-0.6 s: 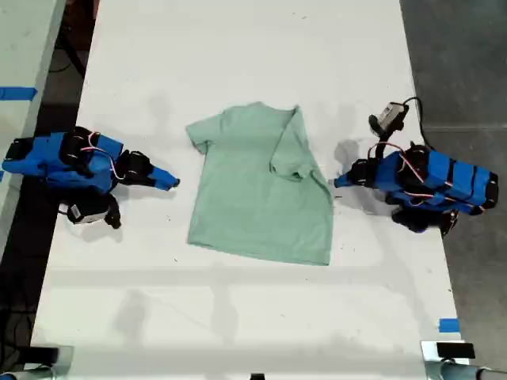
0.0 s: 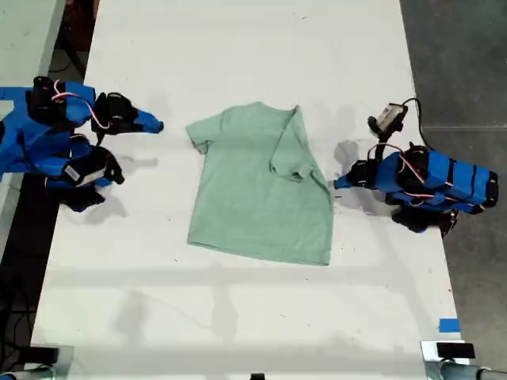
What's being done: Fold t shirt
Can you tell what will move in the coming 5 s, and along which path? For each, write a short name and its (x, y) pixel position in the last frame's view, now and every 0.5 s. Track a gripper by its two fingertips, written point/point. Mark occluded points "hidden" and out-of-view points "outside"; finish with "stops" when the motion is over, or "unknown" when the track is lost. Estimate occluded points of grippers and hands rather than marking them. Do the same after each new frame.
robot's left gripper: (169, 131)/(169, 131) (189, 127)/(199, 126) (199, 118)/(209, 117) (197, 129)/(199, 129) (222, 114)/(222, 114) (255, 160)/(260, 161) (230, 107)/(230, 107) (171, 146)/(171, 146) (182, 162)/(182, 162) stops

